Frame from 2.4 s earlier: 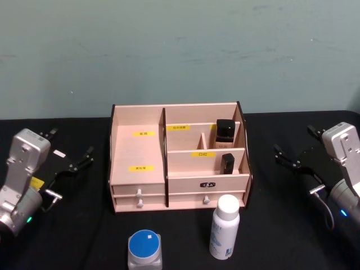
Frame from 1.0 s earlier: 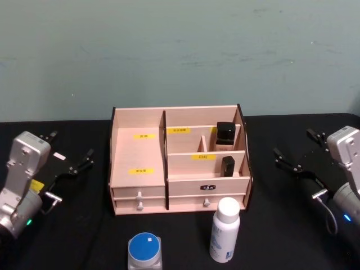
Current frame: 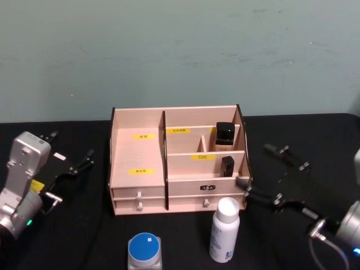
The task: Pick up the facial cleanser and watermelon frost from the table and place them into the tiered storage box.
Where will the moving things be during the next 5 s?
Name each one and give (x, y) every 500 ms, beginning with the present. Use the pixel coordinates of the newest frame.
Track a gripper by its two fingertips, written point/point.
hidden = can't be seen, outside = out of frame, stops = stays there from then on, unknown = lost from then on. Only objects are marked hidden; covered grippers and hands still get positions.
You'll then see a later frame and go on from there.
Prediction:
white bottle: (224, 228) (224, 228) (224, 228) (224, 228) (224, 228) (225, 227) (226, 218) (219, 171) (204, 137) (194, 124) (189, 119)
robot's right gripper: (238, 178)/(266, 147) (220, 205)/(244, 173) (216, 217)/(240, 187) (212, 229)/(234, 200) (210, 232)/(232, 204) (214, 226)/(228, 208) (216, 220)/(229, 203) (208, 167)/(223, 150) (192, 128)/(208, 114) (184, 116)/(200, 104) (178, 113)/(194, 101)

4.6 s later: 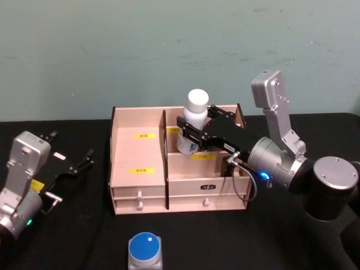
white bottle: (192, 122) (189, 118) (189, 118) (188, 122) (188, 127) (188, 132) stops
robot's right gripper: (182, 116)/(198, 104) (178, 113)/(194, 101) (181, 113)/(197, 102) (177, 121)/(193, 110) (175, 122)/(195, 107) (176, 114)/(202, 93) (177, 142)/(202, 113) (169, 221)/(186, 184) (156, 255)/(168, 216) (141, 264)/(150, 224) (140, 253)/(149, 215)

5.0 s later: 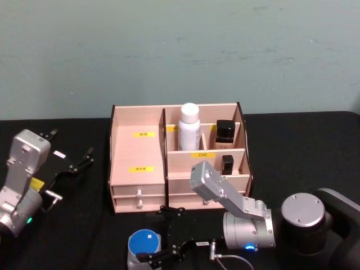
square jar with blue lid: (145, 251) (143, 250) (143, 250) (143, 249) (143, 248) (143, 248) (143, 239) (140, 197) (135, 164) (132, 154) (132, 150)
robot's right gripper: (140, 253)/(149, 215) (136, 253)/(145, 216) (135, 258)/(144, 222) (135, 256)/(144, 223) (135, 252)/(142, 225) (135, 252)/(143, 226) (135, 243)/(143, 216) (130, 208)/(141, 182) (124, 162)/(141, 139) (120, 154)/(139, 133) (120, 148)/(140, 129)

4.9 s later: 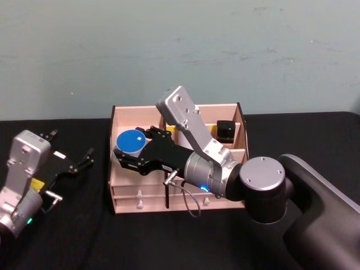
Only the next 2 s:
square jar with blue lid: (132, 150) (132, 153) (133, 157) stops
robot's right gripper: (119, 149)/(139, 129) (124, 152)/(143, 133) (122, 155)/(141, 136) (120, 153)/(146, 127) (148, 128)/(178, 101)

